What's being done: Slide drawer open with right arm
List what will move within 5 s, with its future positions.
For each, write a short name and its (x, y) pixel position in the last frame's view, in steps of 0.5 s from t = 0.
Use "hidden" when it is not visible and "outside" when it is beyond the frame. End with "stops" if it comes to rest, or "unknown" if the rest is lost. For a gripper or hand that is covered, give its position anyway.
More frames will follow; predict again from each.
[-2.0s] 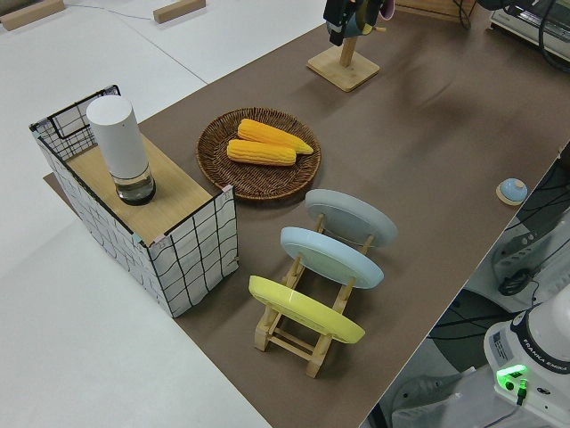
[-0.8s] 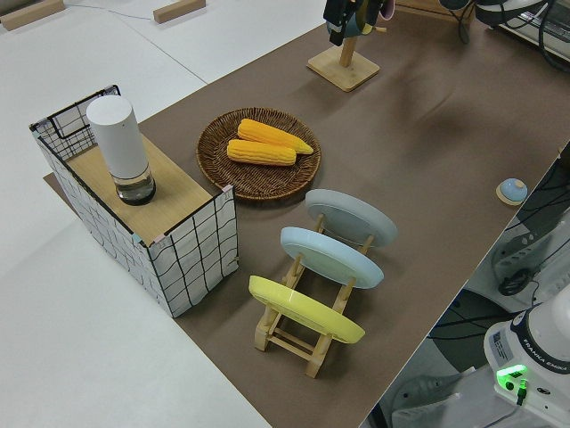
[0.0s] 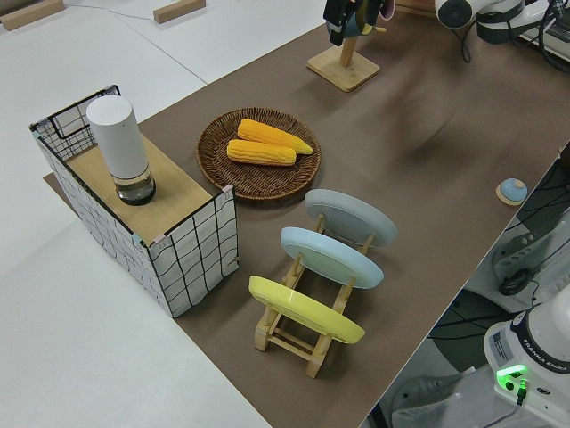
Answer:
wooden drawer: (436, 5) (439, 5) (442, 5) (445, 5) (446, 5) (447, 5) stops

